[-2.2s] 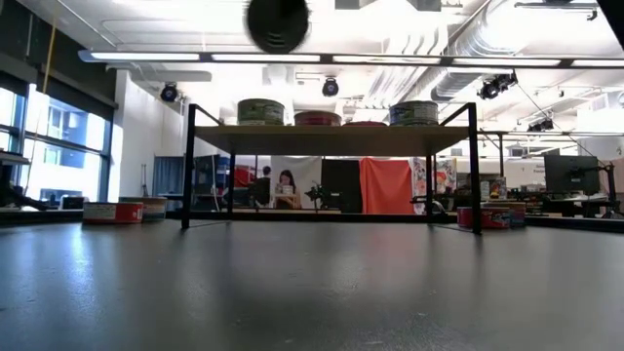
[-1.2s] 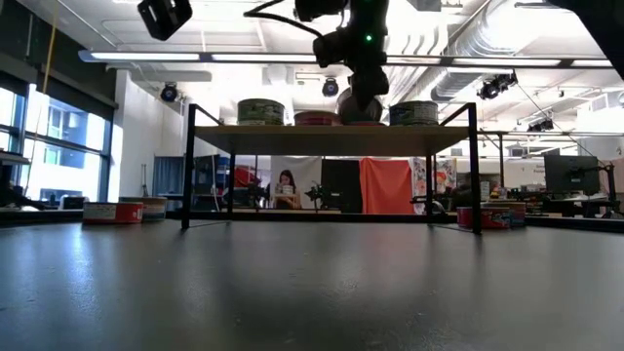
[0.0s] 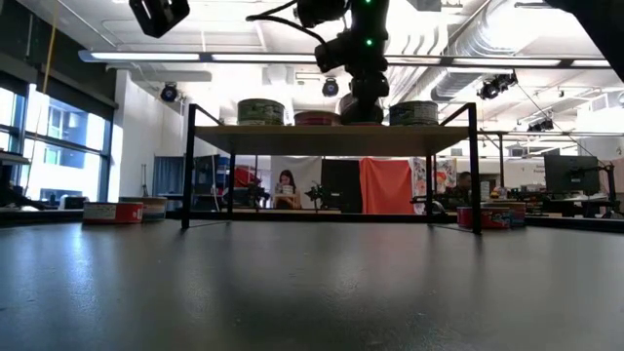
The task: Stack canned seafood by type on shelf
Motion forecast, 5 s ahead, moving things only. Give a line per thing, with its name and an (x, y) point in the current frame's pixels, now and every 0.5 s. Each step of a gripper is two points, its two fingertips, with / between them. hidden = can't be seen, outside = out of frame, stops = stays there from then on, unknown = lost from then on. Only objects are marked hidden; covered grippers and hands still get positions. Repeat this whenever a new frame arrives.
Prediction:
green seafood can: (260, 111) (260, 111) (260, 111) (260, 111) (260, 111) (260, 111) (260, 111) (260, 111) (267, 111) (273, 110) (284, 110)
pink seafood can: (318, 120) (316, 120) (316, 120) (316, 120) (316, 120) (316, 120) (316, 120) (316, 120) (319, 120) (321, 120) (332, 119)
left gripper: outside outside outside outside outside (217, 99)/(221, 96) (231, 101)/(234, 98) (234, 125)/(237, 122) (240, 126)/(243, 123) (245, 127)/(249, 124) (238, 115)/(242, 113)
right gripper: (365, 116)/(363, 110) (368, 118)/(369, 114) (365, 104)/(367, 102) (351, 68)/(345, 63) (341, 44)/(330, 37) outside outside outside outside outside outside

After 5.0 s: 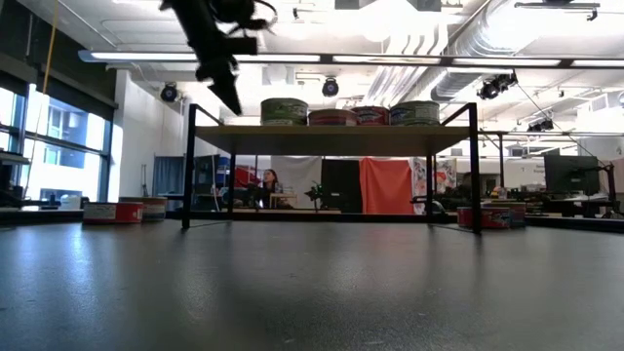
red tuna can: (113, 213) (113, 213) (113, 213) (115, 213) (108, 217) (100, 222) (191, 228) (285, 231) (347, 233) stops
left gripper: (238, 115)/(242, 113) (166, 139)/(170, 136) (120, 183)/(126, 180) (104, 205)/(110, 203) (89, 209)/(98, 207) (73, 210)/(85, 208) (156, 210)/(170, 207) (239, 154)/(247, 148) (311, 121)/(316, 113) (321, 156)/(329, 147) (304, 187)/(312, 179)
right gripper: outside outside outside outside outside outside outside outside (578, 121)/(572, 116) (483, 191)/(476, 185) (433, 217)/(424, 209)

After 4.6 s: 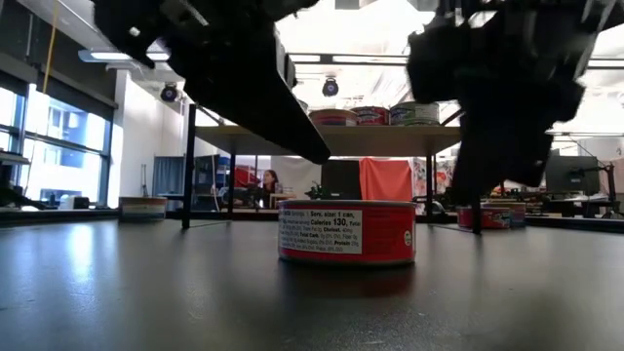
red tuna can: (347, 233) (347, 233) (342, 233) (298, 205) (265, 187) (260, 186) (267, 187) (273, 189) (270, 188) (314, 70) (358, 50)
left gripper: (321, 165)/(330, 155) (300, 193)/(308, 185) (291, 206)/(299, 198) (261, 234)/(269, 226) (239, 253)/(246, 245) (155, 148)/(161, 142) (166, 56)/(171, 46) outside outside outside outside
right gripper: (458, 206)/(450, 199) (426, 220)/(417, 212) (408, 228)/(400, 220) (368, 164)/(360, 155) (345, 131)/(336, 121) outside (356, 109)/(303, 122) (311, 147)/(266, 150) (285, 163)/(272, 162) (319, 57)/(318, 62) (359, 42)/(358, 47)

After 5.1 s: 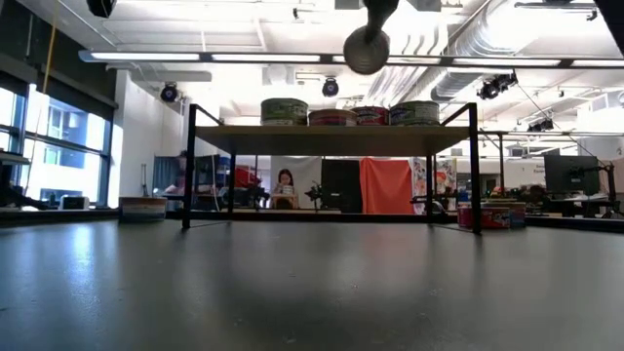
red tuna can: (367, 51) (363, 87) (366, 89) (365, 94) (366, 96) (367, 96) (367, 98) stops
right gripper: (368, 44)/(366, 48) (363, 83)/(363, 81) (365, 87)/(365, 84) (364, 92)/(365, 89) (365, 95)/(366, 91) (365, 95)/(366, 91) (364, 101)/(365, 95) (363, 102)/(366, 97) (350, 72)/(356, 69) (385, 68)/(388, 64) (448, 115)/(440, 112)

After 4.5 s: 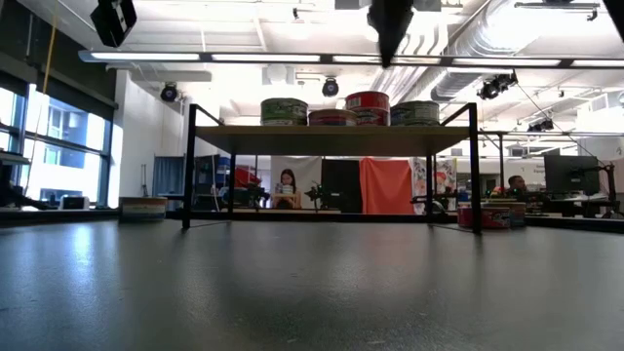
red tuna can: (484, 217) (484, 217) (484, 217) (484, 217) (484, 217) (493, 218) (506, 218) (508, 218) (516, 219) (527, 220) (546, 222)
right gripper: (385, 68)/(388, 64) (448, 115)/(440, 112) (511, 161)/(491, 160) (517, 183)/(502, 184) (499, 197)/(494, 197) (514, 208)/(509, 207) (523, 208)/(519, 207) (513, 208)/(509, 207) (514, 209)/(510, 208) (524, 211)/(519, 210) (545, 211)/(539, 210)

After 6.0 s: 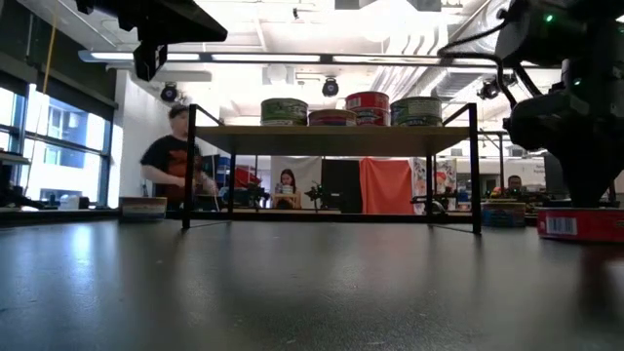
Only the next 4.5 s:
red tuna can: (586, 225) (531, 226) (435, 227) (325, 227) (268, 226) (268, 226) (266, 222) (257, 201) (243, 190) (251, 193)
left gripper: (223, 41)/(227, 33) (229, 22)/(232, 14) (233, 9)/(236, 2) outside (188, 33)/(194, 24) (212, 95)/(217, 85) (229, 189)/(235, 182) (218, 201)/(224, 194) (216, 246)/(222, 239) (175, 204)/(180, 198)
right gripper: (588, 213)/(580, 211) (530, 213)/(522, 211) (433, 212)/(426, 210) (331, 188)/(323, 184) (310, 155)/(302, 149) (382, 216)/(373, 210) (354, 239)/(344, 232) (321, 198)/(312, 192) (275, 152)/(268, 145) (279, 52)/(272, 46)

